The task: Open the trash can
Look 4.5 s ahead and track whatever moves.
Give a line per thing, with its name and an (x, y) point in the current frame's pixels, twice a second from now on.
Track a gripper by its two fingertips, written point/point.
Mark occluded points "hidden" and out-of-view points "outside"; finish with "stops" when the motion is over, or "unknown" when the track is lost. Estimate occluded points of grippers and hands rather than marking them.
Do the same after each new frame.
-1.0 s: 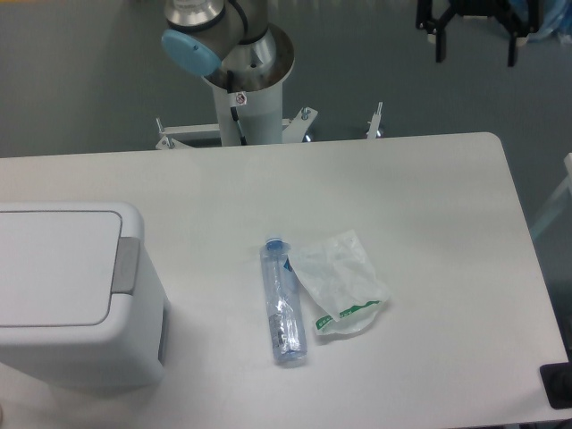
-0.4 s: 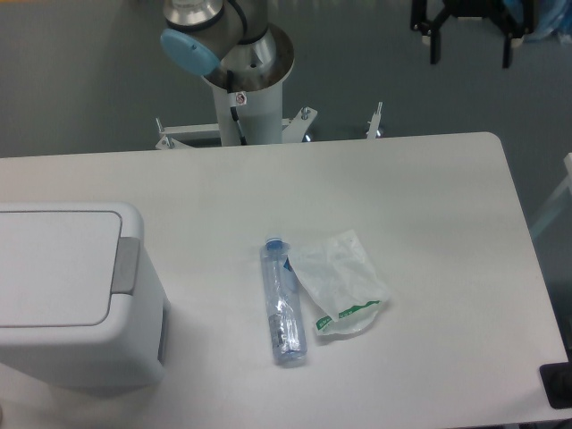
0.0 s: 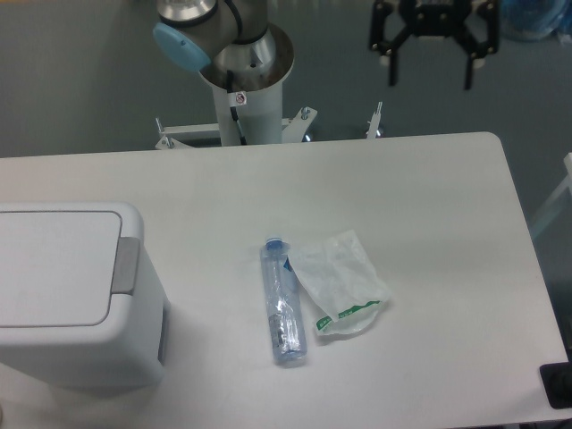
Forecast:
gripper: (469, 84)/(400, 81) (389, 125)/(317, 121) (310, 185)/(237, 180) (246, 238)/(172, 234) (219, 259)/(146, 255) (211, 267)/(139, 263) (205, 275)/(134, 271) stops

